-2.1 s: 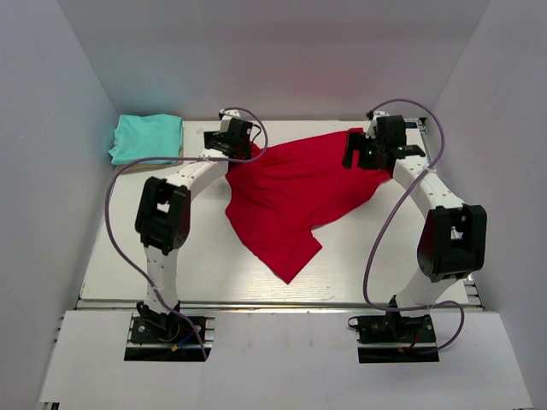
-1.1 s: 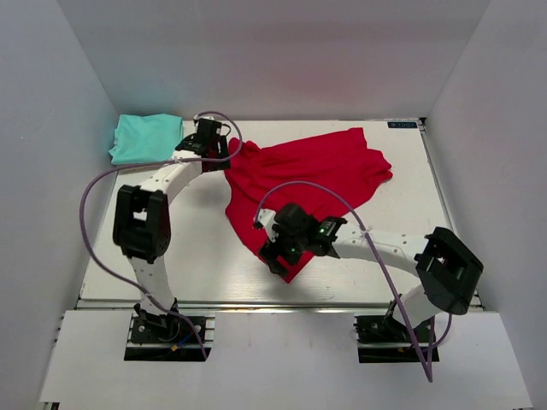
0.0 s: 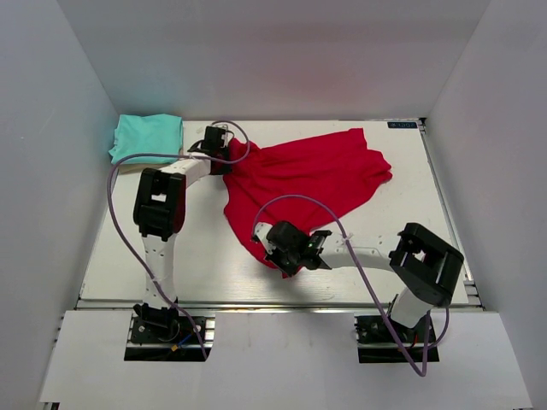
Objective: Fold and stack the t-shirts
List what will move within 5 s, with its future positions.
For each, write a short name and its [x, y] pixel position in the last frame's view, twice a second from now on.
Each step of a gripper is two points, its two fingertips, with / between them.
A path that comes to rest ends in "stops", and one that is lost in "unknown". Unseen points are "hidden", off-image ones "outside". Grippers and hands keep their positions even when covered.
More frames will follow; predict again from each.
red t-shirt: [297, 189] [298, 171] [279, 139] [262, 133] [245, 130] [231, 121] [239, 122] [242, 138] [235, 165] [237, 209] [259, 207]
robot's left gripper: [226, 172]/[226, 172] [216, 143]/[216, 143] [187, 67]/[187, 67] [103, 29]/[103, 29] [120, 32]/[120, 32] [105, 45]/[105, 45] [108, 30]/[108, 30] [116, 41]/[116, 41] [78, 72]/[78, 72] [124, 58]/[124, 58] [206, 129]/[206, 129]
robot's right gripper: [280, 267]/[280, 267] [299, 194]/[299, 194] [362, 95]/[362, 95] [416, 52]/[416, 52] [395, 43]/[395, 43] [349, 54]/[349, 54] [364, 58]/[364, 58] [453, 45]/[453, 45] [447, 111]/[447, 111] [356, 80]/[356, 80] [335, 125]/[335, 125]

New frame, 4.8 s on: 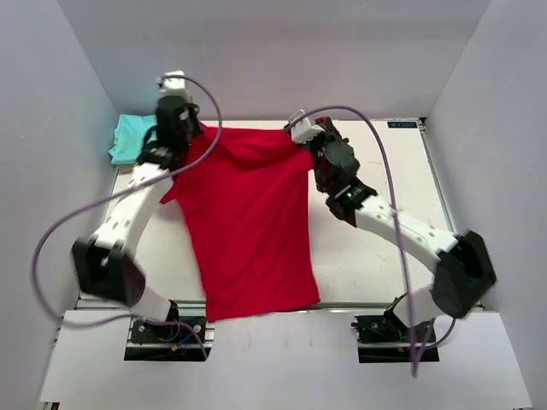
red t-shirt: [250, 215] [274, 194] [278, 188] [276, 185] stops
robot's left gripper: [191, 116]/[191, 116] [225, 128]/[225, 128] [228, 108]/[240, 105] [227, 116]/[248, 112] [211, 175]/[236, 170] [168, 230]/[192, 213] [162, 243]/[186, 224] [162, 243]/[186, 224] [173, 235]/[198, 220] [215, 221]/[239, 218] [252, 231]/[274, 239]
robot's right gripper: [328, 118]/[328, 118] [344, 132]/[344, 132] [341, 111]/[350, 108] [335, 128]/[359, 122] [297, 209]/[318, 198] [244, 254]/[254, 235] [236, 259]/[243, 245] [242, 253]/[242, 253] [259, 210]/[259, 210] [280, 214]/[295, 209] [306, 210]/[326, 209]

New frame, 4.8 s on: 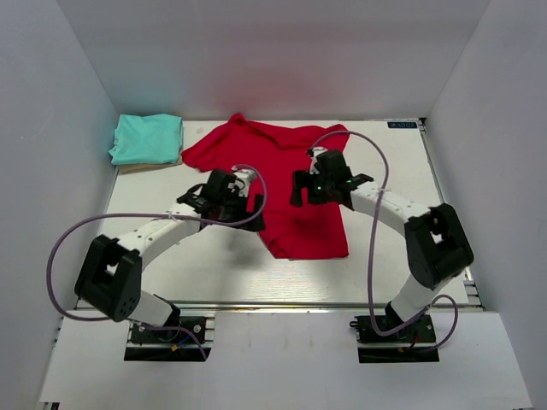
red t-shirt: [279, 182] [279, 182] [276, 184] [274, 187] [271, 189] [265, 198] [263, 209] [271, 213] [275, 214] [277, 200] [279, 189]
robot's left gripper: [241, 222]/[264, 227] [254, 234]/[272, 241] [261, 235]/[275, 241] [255, 234]/[255, 234] [212, 246]/[212, 246] [204, 254]/[204, 254] [197, 296]/[208, 297] [224, 254]/[252, 260] [252, 205]/[278, 212] [254, 178]/[278, 182] [256, 165]/[279, 168]
robot's right gripper: [291, 201]/[313, 198] [315, 233]/[331, 232] [319, 234]/[330, 234] [322, 232]/[329, 233] [326, 231]/[330, 233] [329, 230]/[333, 231] [327, 230]/[334, 231] [338, 238]/[362, 240] [336, 228]/[360, 228] [332, 228]/[355, 228] [345, 180]/[368, 182]

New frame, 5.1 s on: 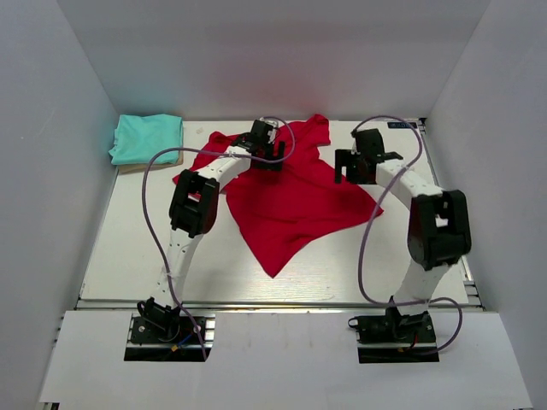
red t-shirt: [279, 188] [279, 188] [279, 188] [286, 201] [287, 208] [287, 208] [287, 207] [286, 205] [286, 204] [284, 204] [290, 198]
robot's left gripper: [256, 166]/[278, 170] [256, 167]/[278, 171] [253, 169]/[275, 172] [247, 185]/[270, 186] [246, 188]/[270, 190] [245, 166]/[266, 179] [248, 159]/[258, 166] [247, 147]/[252, 150] [219, 135]/[234, 137] [221, 144]/[244, 146] [235, 187]/[258, 190]
robot's right gripper: [336, 181]/[360, 181] [286, 229]/[303, 224] [288, 236]/[306, 237] [324, 236]/[344, 247] [356, 230]/[380, 240] [349, 208]/[373, 217] [347, 212]/[371, 220] [348, 216]/[372, 224] [353, 218]/[377, 225] [355, 218]/[380, 225] [365, 205]/[388, 213]

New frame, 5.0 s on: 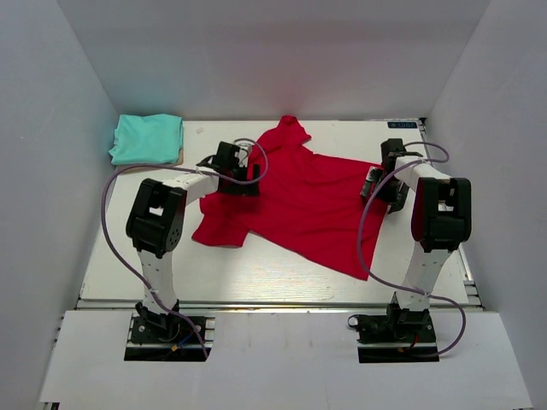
red t-shirt: [291, 198] [299, 211] [300, 215] [300, 215] [293, 213] [288, 208] stops
robot's left gripper: [235, 191]/[258, 194] [249, 238]/[271, 241] [246, 199]/[272, 200] [252, 200]/[276, 203] [238, 194]/[262, 195] [235, 190]/[259, 193] [230, 189]/[254, 191] [198, 199]/[223, 198] [214, 195]/[214, 195] [203, 191]/[216, 190] [216, 191]/[219, 191]
robot's right gripper: [365, 204]/[389, 212] [366, 174]/[387, 179] [369, 173]/[392, 178] [363, 212]/[382, 219] [379, 215]/[380, 216] [386, 202]/[399, 209] [360, 190]/[380, 196] [335, 209]/[355, 213] stops

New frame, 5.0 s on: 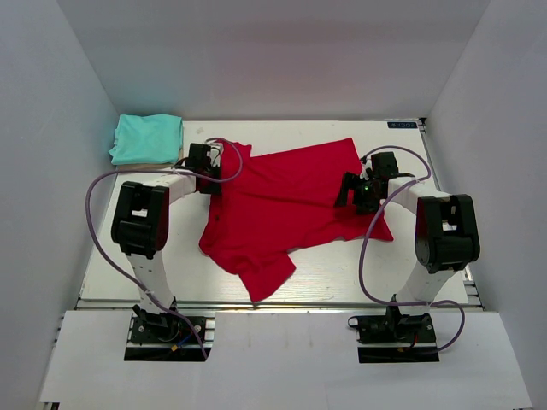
red t-shirt: [287, 208] [286, 208] [282, 204] [279, 202] [279, 202] [279, 199] [279, 194] [280, 188] [281, 183] stops
robot's left gripper: [216, 191]/[219, 191] [204, 191]/[204, 191] [180, 192]/[180, 192] [166, 188]/[191, 181] [209, 158]/[231, 156] [225, 149]/[246, 149] [245, 127]/[261, 122] [240, 121]/[258, 116] [228, 151]/[253, 150] [218, 263]/[242, 260] [230, 263]/[244, 263]
robot's right gripper: [335, 206]/[356, 211] [337, 205]/[359, 211] [339, 203]/[361, 210] [329, 192]/[349, 193] [328, 168]/[350, 169] [330, 170]/[352, 171] [330, 150]/[349, 157] [332, 142]/[352, 147] [360, 179]/[383, 189] [376, 191]/[399, 204] [375, 201]/[397, 215]

